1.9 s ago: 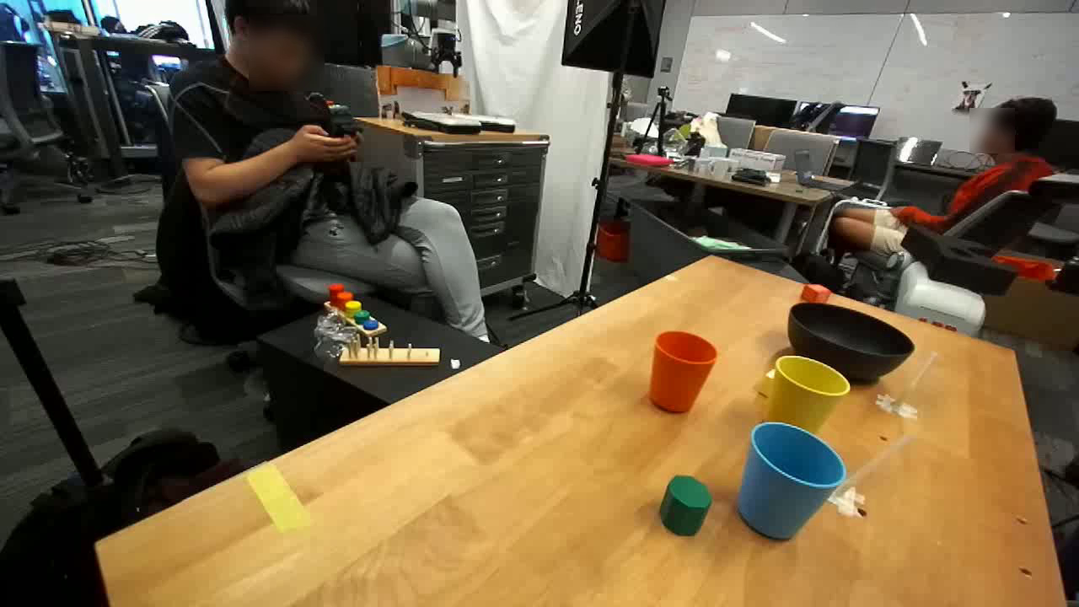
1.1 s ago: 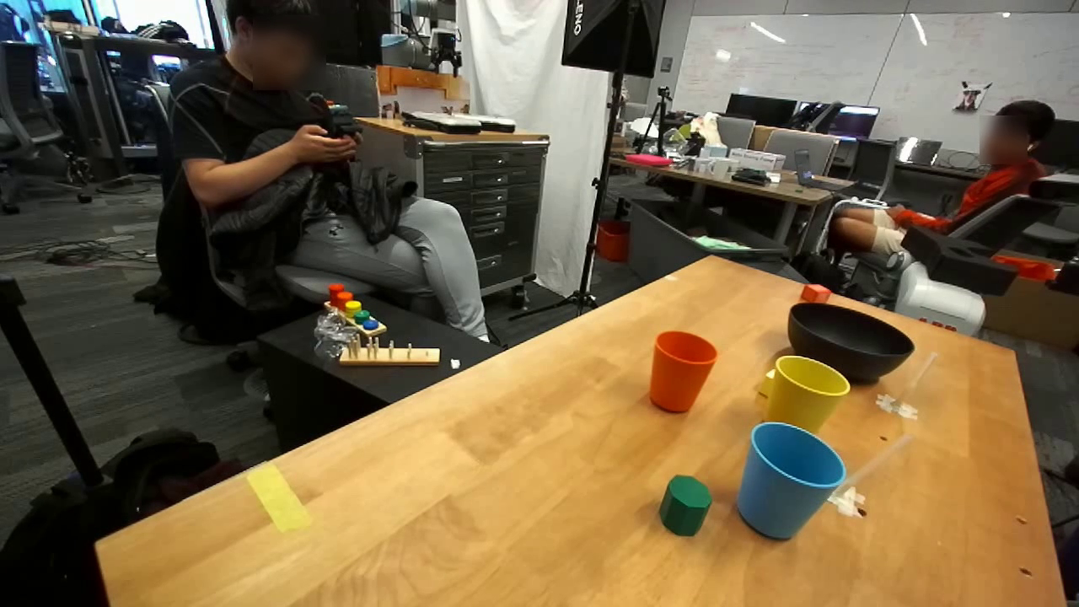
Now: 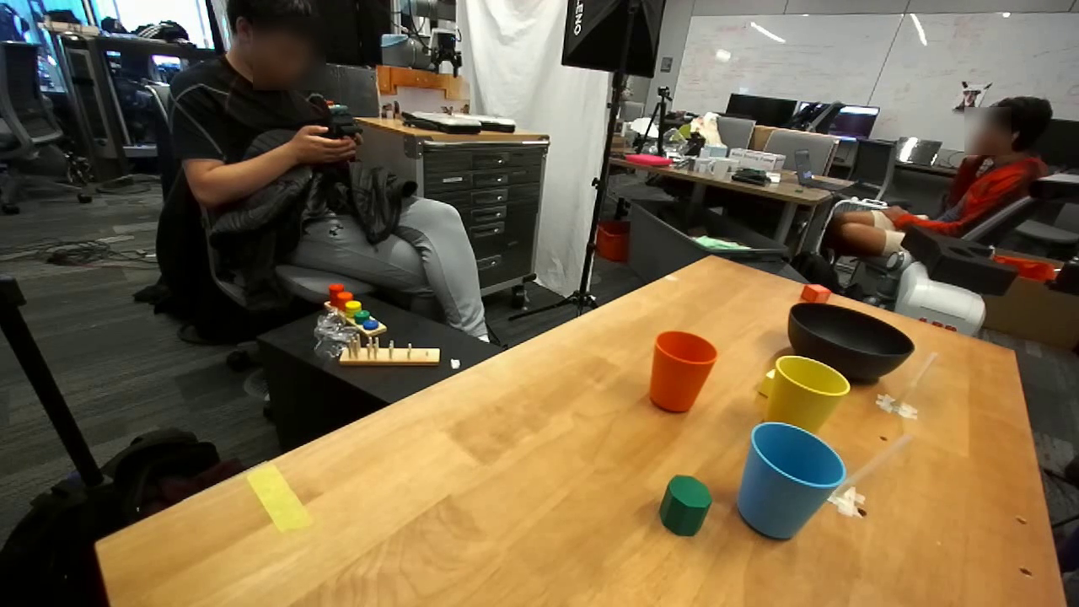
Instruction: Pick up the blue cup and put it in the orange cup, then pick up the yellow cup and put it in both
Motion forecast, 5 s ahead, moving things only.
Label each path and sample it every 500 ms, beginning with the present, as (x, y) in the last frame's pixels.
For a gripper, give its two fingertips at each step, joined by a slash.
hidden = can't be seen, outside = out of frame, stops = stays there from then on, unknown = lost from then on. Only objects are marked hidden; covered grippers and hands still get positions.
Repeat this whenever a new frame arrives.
gripper: outside outside (998, 170)/(1011, 142) (935, 264)/(916, 275) (901, 325)/(875, 350) (867, 372)/(834, 404) (831, 411)/(792, 446) (827, 453)/(787, 494) (801, 450)/(758, 488) (779, 478)/(749, 506) (758, 492)/(753, 496)

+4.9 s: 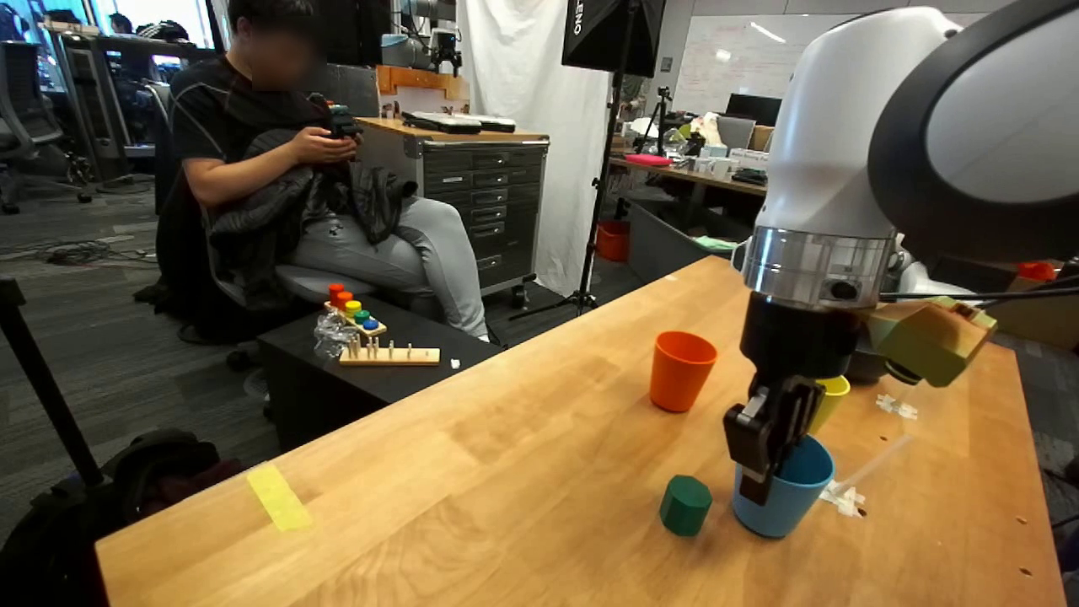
blue cup: (781, 481) (804, 477) (827, 474) (806, 378) (780, 322) (759, 300) (746, 293) (733, 287) (723, 288) (715, 298) (707, 307)
gripper: (760, 493)/(752, 500) (774, 489)/(771, 491) (815, 476)/(813, 478) (792, 359)/(789, 359) (769, 308)/(766, 307) (742, 281)/(738, 279) (707, 294)/(703, 293) (707, 281)/(704, 279) (715, 265)/(711, 264) (703, 296)/(700, 295) (691, 294)/(687, 293)

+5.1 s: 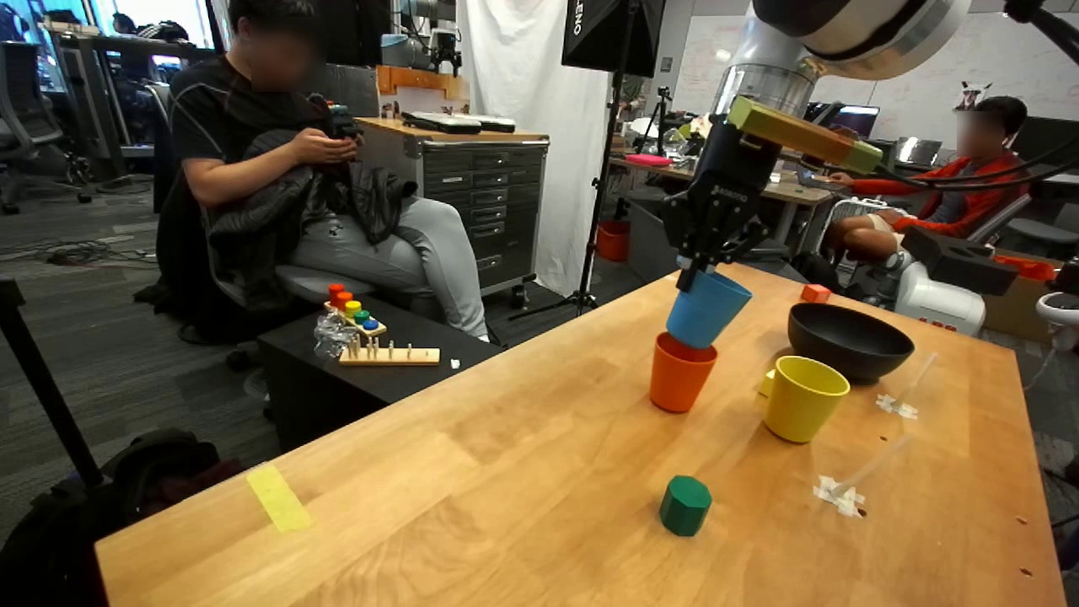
blue cup: (706, 309) (707, 315) (712, 322) (713, 334) (698, 349) (682, 356) stops
gripper: (689, 294)/(685, 293) (684, 305)/(681, 304) (695, 306)/(691, 305) (698, 325)/(694, 324) (687, 335)/(679, 333) (701, 328)/(654, 321) (704, 302)/(636, 289) (709, 285)/(642, 270) (756, 293)/(688, 281) (841, 301)/(776, 298) (918, 312)/(859, 311)

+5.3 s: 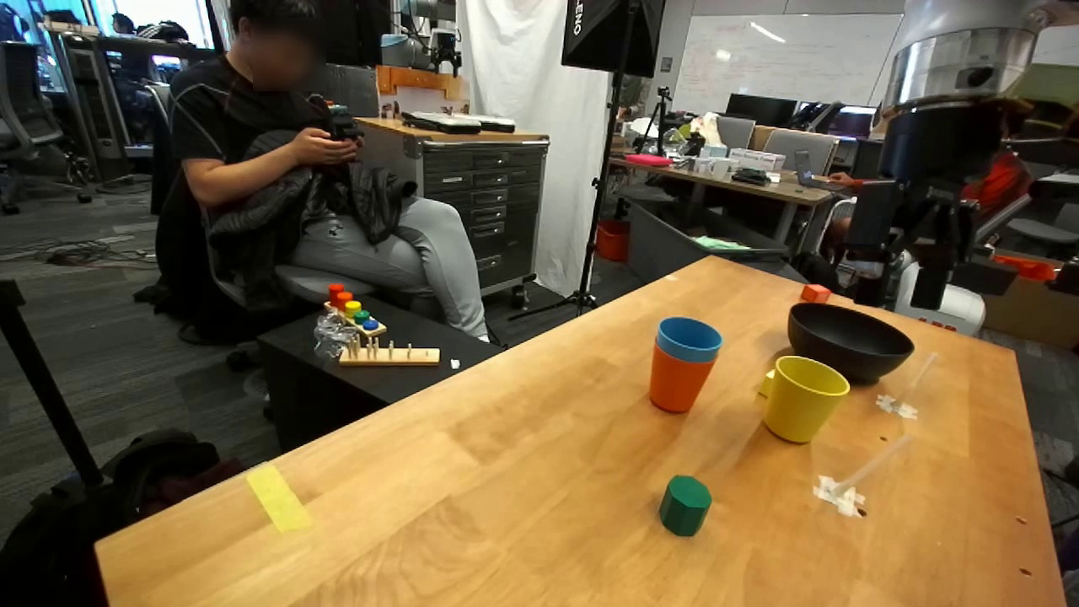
yellow cup: (804, 398) (804, 398) (804, 398) (804, 398) (804, 398) (805, 399) (808, 403) (804, 405) (812, 396) (812, 347) (785, 281)
gripper: (923, 309)/(871, 308) (870, 317)/(823, 321) (824, 345)/(777, 353) (817, 363)/(771, 374) (817, 377)/(770, 388) (805, 393)/(770, 404) (791, 402)/(783, 405) (791, 392)/(788, 393) (802, 391)/(800, 392) (805, 331)/(803, 331) (783, 251)/(779, 251)

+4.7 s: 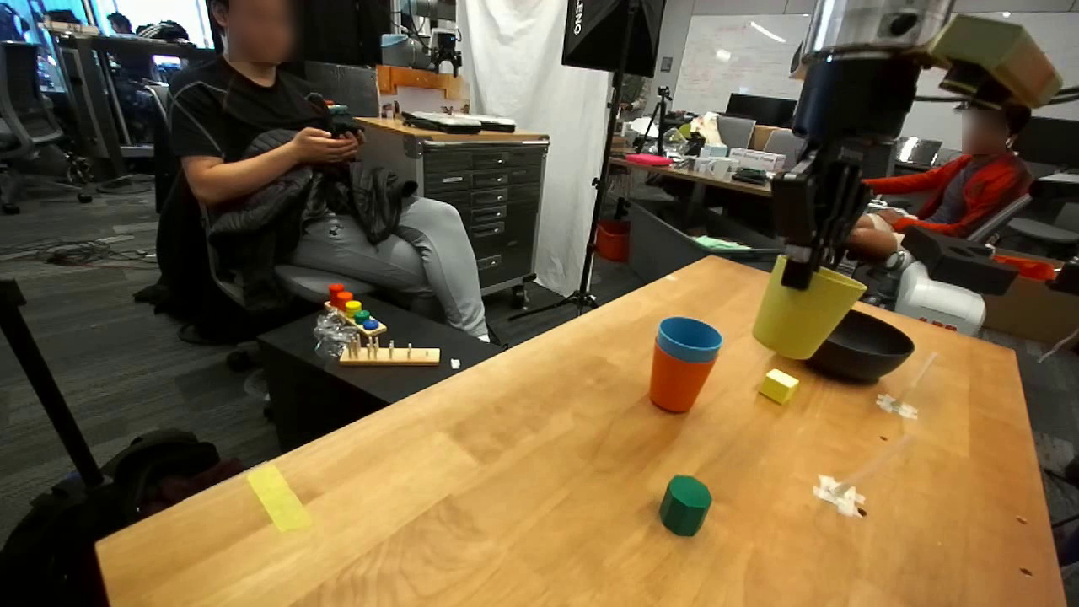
yellow cup: (804, 309) (769, 260) (740, 265) (714, 276) (708, 293) (712, 303) (711, 310) (702, 322) (695, 335) stops
gripper: (798, 288)/(796, 288) (761, 233)/(758, 233) (729, 240)/(726, 239) (698, 252)/(695, 252) (691, 276)/(687, 276) (697, 282)/(694, 281) (694, 288)/(690, 288) (682, 301)/(678, 301) (692, 316)/(668, 316) (707, 302)/(652, 301) (716, 274)/(659, 271)

